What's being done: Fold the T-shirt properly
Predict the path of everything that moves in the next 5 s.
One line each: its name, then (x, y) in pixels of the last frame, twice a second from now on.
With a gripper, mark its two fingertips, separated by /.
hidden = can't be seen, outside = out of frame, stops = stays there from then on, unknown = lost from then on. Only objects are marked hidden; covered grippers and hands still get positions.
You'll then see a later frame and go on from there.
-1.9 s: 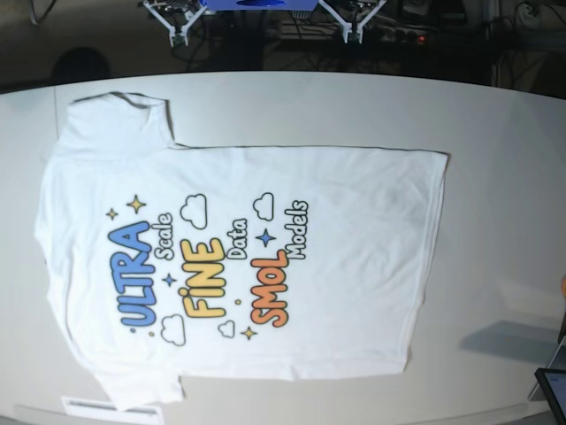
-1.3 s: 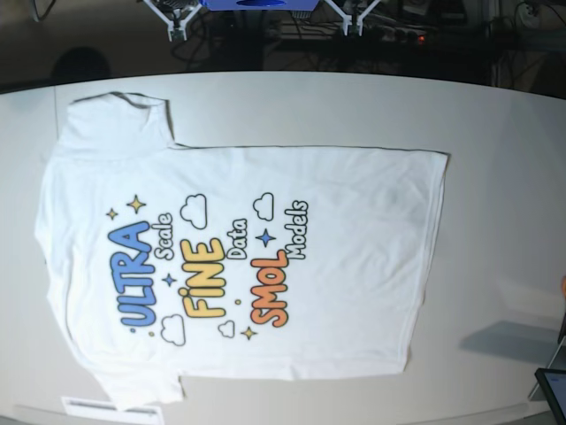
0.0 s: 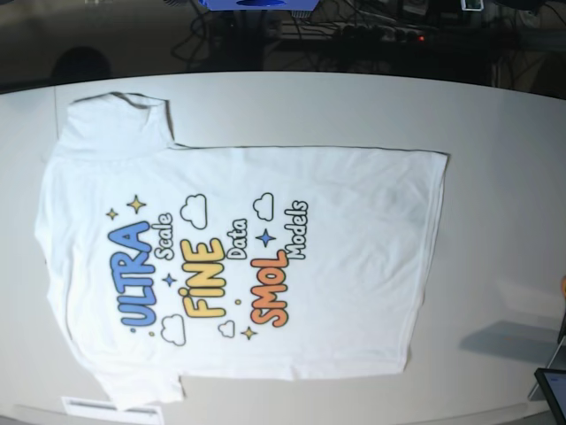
left gripper: outside (55, 87)/(55, 87) (51, 103)/(27, 102) (55, 111)/(17, 108) (72, 120)/(34, 117) (89, 120)/(56, 113) (94, 122)/(62, 115) (93, 123)/(63, 117) (90, 121)/(70, 116) (87, 118)/(77, 116) (85, 118)/(81, 116)
right gripper: (471, 21)/(471, 21) (500, 94)/(500, 94) (516, 129)/(516, 129) (519, 137)/(519, 137) (518, 128)/(518, 128) (519, 132)/(519, 132) (520, 136)/(520, 136) (520, 137)/(520, 137) (501, 145)/(510, 143) (476, 156)/(497, 149) (455, 162)/(481, 151)

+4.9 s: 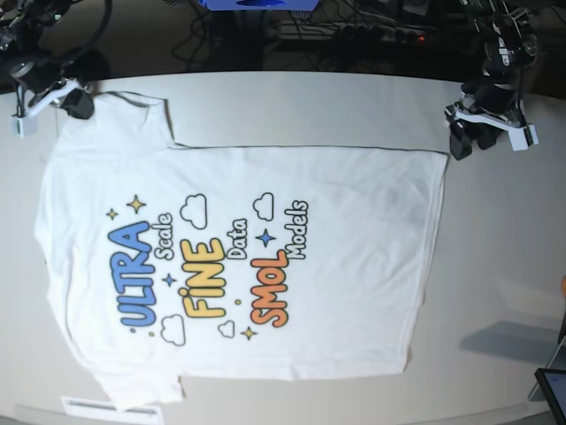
white printed T-shirt: (230, 255) (230, 255) (230, 255) (229, 253) (227, 241) (229, 228) (235, 225) (241, 226) (247, 240) (251, 247) (249, 249)
left gripper: (85, 118)/(81, 116) (83, 117)/(80, 115) (82, 117)/(79, 115) (79, 117)/(75, 115) (68, 112)/(65, 110) (63, 111)/(59, 110) (68, 128)/(64, 127) (72, 147)/(68, 147) (75, 174)/(71, 175) (80, 192)/(76, 194) (85, 200)/(81, 202)
right gripper: (458, 159)/(485, 149) (443, 172)/(469, 159) (428, 185)/(454, 170) (423, 184)/(440, 174) (426, 157)/(430, 156) (432, 142)/(435, 142) (443, 146)/(447, 146) (455, 153)/(459, 152) (468, 167)/(471, 166) (477, 172)/(480, 171) (472, 178)/(476, 177)

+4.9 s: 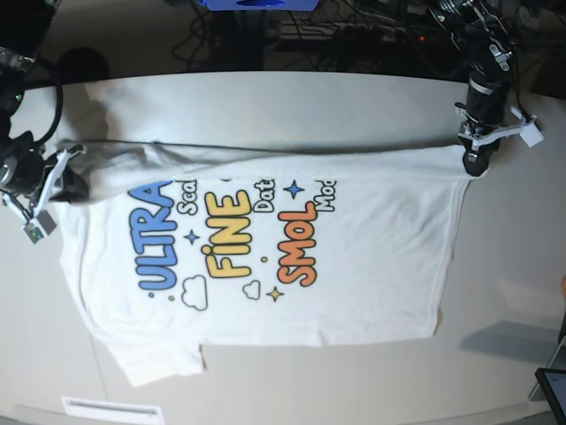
left gripper: (85, 197)/(81, 199) (83, 209)/(80, 211) (84, 220)/(79, 222) (92, 226)/(81, 232) (101, 233)/(82, 241) (101, 249)/(73, 260) (100, 243)/(71, 254) (108, 197)/(90, 200) (119, 190)/(103, 195) (115, 188)/(108, 190) (115, 188)/(108, 190)
right gripper: (473, 175)/(477, 174) (468, 189)/(472, 188) (464, 202)/(468, 202) (463, 214)/(468, 214) (463, 226)/(468, 226) (473, 263)/(480, 263) (483, 278)/(491, 278) (483, 236)/(491, 233) (455, 203)/(460, 201) (444, 225)/(448, 223) (429, 250)/(434, 249)

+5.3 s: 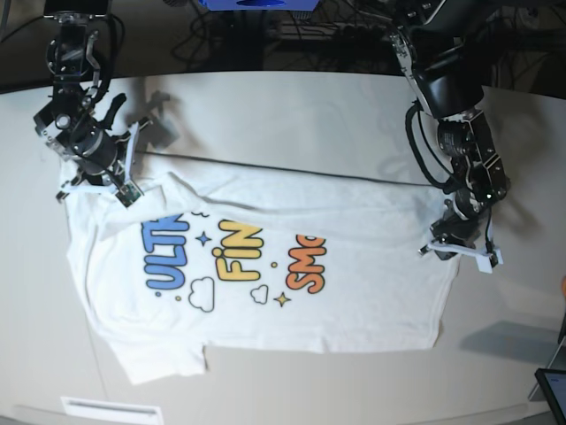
white printed T-shirt: (250, 259) (250, 259) (250, 259) (250, 259) (252, 256) (250, 245) (248, 232) (245, 219) (239, 205) (236, 198) (234, 195)
left gripper: (115, 188)/(108, 190) (147, 189)/(96, 209) (110, 212)/(80, 212) (113, 196)/(96, 198) (109, 189)/(103, 191) (102, 179)/(98, 181) (94, 169)/(91, 170) (87, 158)/(83, 160) (79, 145)/(76, 147) (77, 139)/(72, 141) (77, 136)/(67, 138)
right gripper: (441, 259)/(446, 259) (473, 231)/(493, 229) (440, 258)/(468, 251) (440, 233)/(452, 232) (443, 209)/(448, 209) (442, 187)/(446, 187) (440, 166)/(443, 166) (438, 142)/(441, 142) (435, 127)/(438, 127) (435, 119)/(439, 119) (438, 114)/(446, 114)

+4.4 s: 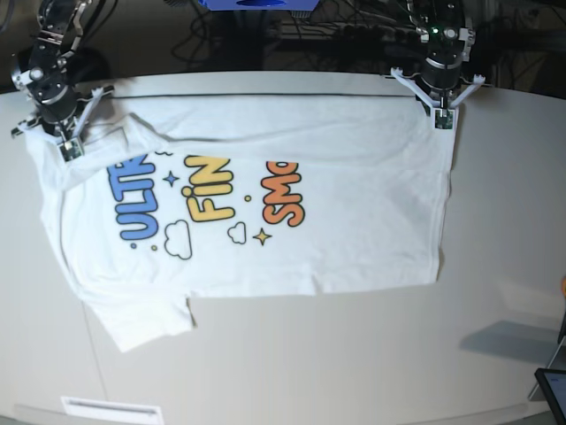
left gripper: (77, 140)/(73, 142) (77, 136)/(68, 138) (76, 133)/(63, 135) (62, 155)/(45, 158) (27, 215)/(8, 220) (48, 266)/(13, 279) (61, 290)/(44, 270) (71, 291)/(60, 263) (81, 287)/(72, 260) (92, 284)/(83, 258) (88, 282)/(84, 270)
right gripper: (434, 120)/(438, 120) (437, 115)/(445, 115) (440, 111)/(452, 111) (448, 130)/(464, 129) (462, 185)/(482, 183) (484, 217)/(515, 214) (487, 222)/(528, 218) (492, 221)/(533, 216) (500, 219)/(539, 214) (508, 217)/(545, 212) (493, 225)/(534, 222)

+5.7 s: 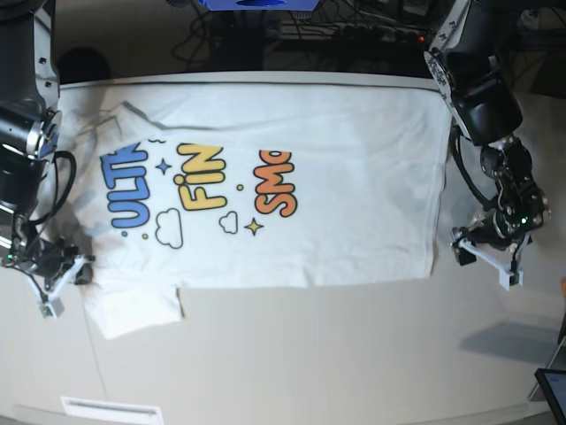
right gripper: (464, 264)/(481, 234) (428, 279)/(433, 254) (439, 280)/(433, 259) (463, 282)/(448, 269) (443, 285)/(427, 271) (430, 281)/(416, 266) (421, 282)/(409, 270) (415, 274)/(414, 271) (426, 272)/(424, 270) (436, 283)/(434, 280) (440, 286)/(438, 283)

